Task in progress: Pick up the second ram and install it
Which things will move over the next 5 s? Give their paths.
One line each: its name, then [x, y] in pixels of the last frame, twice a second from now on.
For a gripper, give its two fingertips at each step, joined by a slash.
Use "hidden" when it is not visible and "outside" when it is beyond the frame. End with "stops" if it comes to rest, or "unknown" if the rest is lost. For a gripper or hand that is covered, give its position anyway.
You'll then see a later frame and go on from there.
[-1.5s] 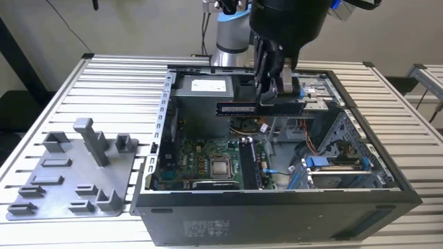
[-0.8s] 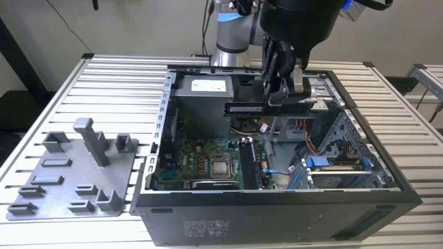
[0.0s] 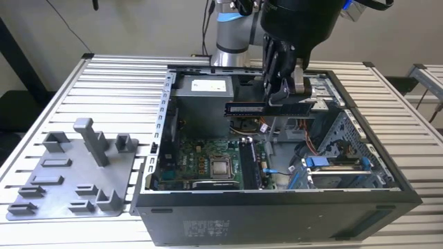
RAM stick: [269, 109] [269, 108] [268, 106] [267, 103] [266, 98] [266, 94] [265, 90] [264, 87] [264, 84] [264, 81] [264, 80]
gripper: [268, 110]/[269, 112] [268, 110]/[269, 112] [268, 108]/[268, 110] [266, 103]/[267, 105] [264, 97]/[265, 99] [264, 94]/[264, 96] [263, 91]/[264, 93] [264, 88]/[264, 89] [264, 84]/[264, 86] [263, 82]/[264, 84] [263, 80]/[263, 82]

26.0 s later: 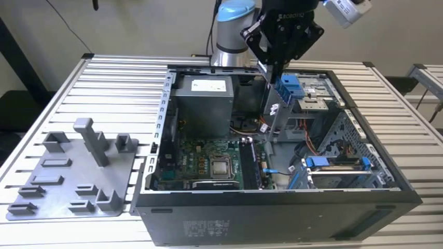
RAM stick: [275, 81] [275, 81] [275, 81] [275, 81] [275, 81] [275, 82] [275, 82] [274, 84] [273, 86] stops
gripper: [273, 80]/[271, 80] [273, 80]/[271, 80] [273, 80]/[271, 80] [273, 80]/[271, 80] [273, 80]/[271, 81] [273, 81]/[271, 81] [273, 81]/[271, 81] [273, 82]/[271, 82] [272, 85]/[270, 85] [270, 88]/[268, 88] [270, 88]/[267, 88]

